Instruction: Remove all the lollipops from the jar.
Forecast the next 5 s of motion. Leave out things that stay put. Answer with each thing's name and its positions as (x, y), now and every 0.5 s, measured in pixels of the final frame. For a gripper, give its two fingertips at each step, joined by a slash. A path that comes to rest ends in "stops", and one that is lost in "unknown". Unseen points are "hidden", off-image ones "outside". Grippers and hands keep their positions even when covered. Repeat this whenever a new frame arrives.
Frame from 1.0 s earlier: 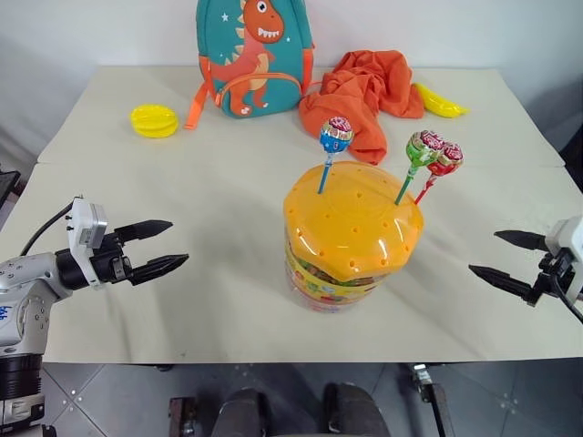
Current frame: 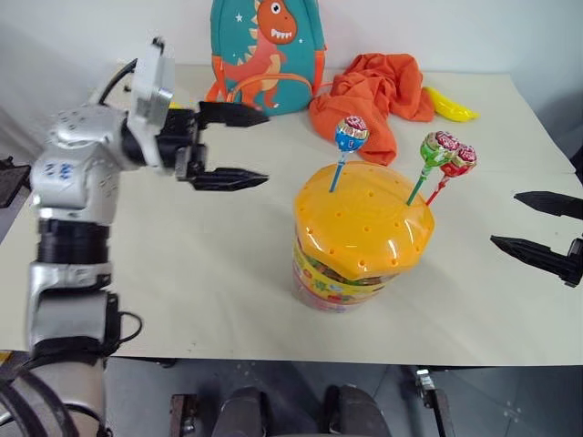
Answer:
blue lollipop: (347, 147) (345, 114) (350, 71) (354, 29) (200, 134) (130, 232) (127, 242) stops
red lollipop: (454, 169) (449, 169) (450, 169) (451, 169) (454, 170) (455, 171) (454, 170) (453, 170) (452, 170) (459, 160) (494, 116)
green lollipop: (434, 161) (430, 159) (432, 158) (434, 157) (437, 160) (439, 159) (435, 157) (434, 157) (433, 157) (437, 157) (450, 151)
left gripper: (270, 119)/(269, 178) (318, 91)/(313, 140) (344, 71)/(341, 100) (370, 51)/(370, 60) (204, 149)/(202, 154) (131, 236)/(130, 240) (152, 212)/(156, 224) (217, 137)/(235, 170) (221, 153)/(217, 205) (215, 167)/(214, 218) (217, 163)/(214, 215)
right gripper: (514, 197)/(490, 238) (529, 190)/(501, 234) (542, 191)/(510, 235) (555, 191)/(520, 236) (542, 192)/(514, 236) (522, 186)/(500, 229) (517, 183)/(496, 227) (528, 184)/(505, 228) (472, 165)/(446, 206) (435, 166)/(422, 185) (469, 137)/(465, 146)

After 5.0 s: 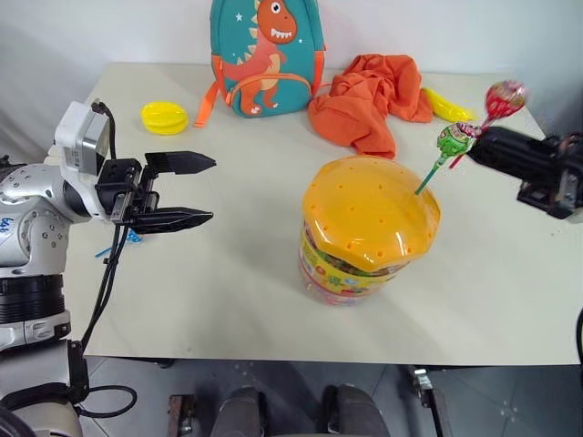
blue lollipop: (124, 240) (121, 242) (117, 245) (115, 246) (116, 245) (115, 246) (116, 246) (116, 246) (111, 248) stops
red lollipop: (494, 116) (527, 170) (497, 237) (489, 242) (488, 246) (486, 245) (487, 245) (487, 245) (484, 242) stops
green lollipop: (450, 151) (438, 148) (435, 148) (431, 148) (434, 148) (434, 147) (434, 144) (517, 53) (537, 197) (531, 233) (519, 230)
left gripper: (217, 163)/(214, 215) (220, 165)/(212, 216) (189, 173)/(187, 226) (193, 170)/(191, 224) (198, 167)/(195, 220) (195, 169)/(194, 222) (191, 168)/(191, 222) (193, 170)/(192, 223) (187, 172)/(194, 217) (173, 179)/(187, 216) (160, 182)/(174, 219)
right gripper: (469, 137)/(465, 146) (513, 183)/(511, 186) (491, 246)/(490, 249) (508, 220)/(484, 234) (492, 160)/(469, 188) (414, 152)/(405, 188) (399, 159)/(397, 168) (482, 67)/(478, 74) (523, 203)/(522, 206) (529, 236)/(521, 241) (525, 235)/(497, 255)

